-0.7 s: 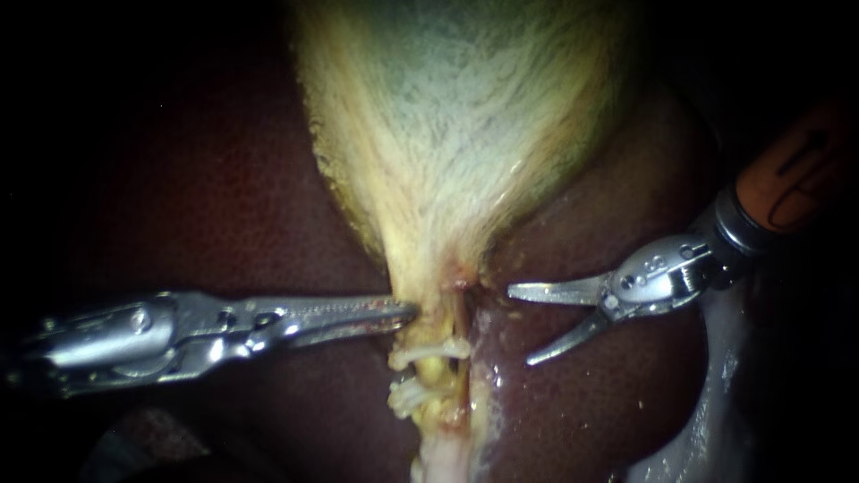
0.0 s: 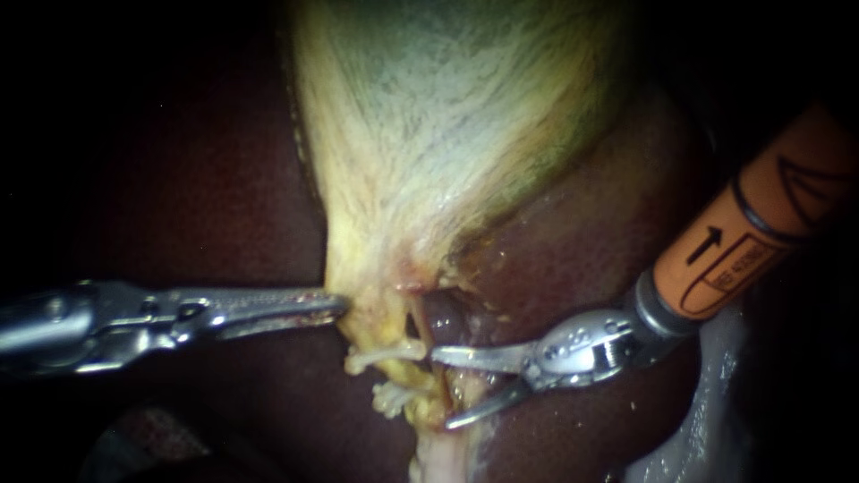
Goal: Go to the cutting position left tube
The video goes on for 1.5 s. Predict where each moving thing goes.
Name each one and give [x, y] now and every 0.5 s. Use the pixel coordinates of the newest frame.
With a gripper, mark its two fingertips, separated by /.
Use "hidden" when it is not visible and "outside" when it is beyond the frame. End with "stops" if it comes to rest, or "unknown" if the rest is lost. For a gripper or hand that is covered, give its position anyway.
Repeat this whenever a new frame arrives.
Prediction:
right gripper: [432, 354]/[447, 425] [394, 357]/[410, 425] [373, 363]/[378, 423] [358, 405]/[345, 435]

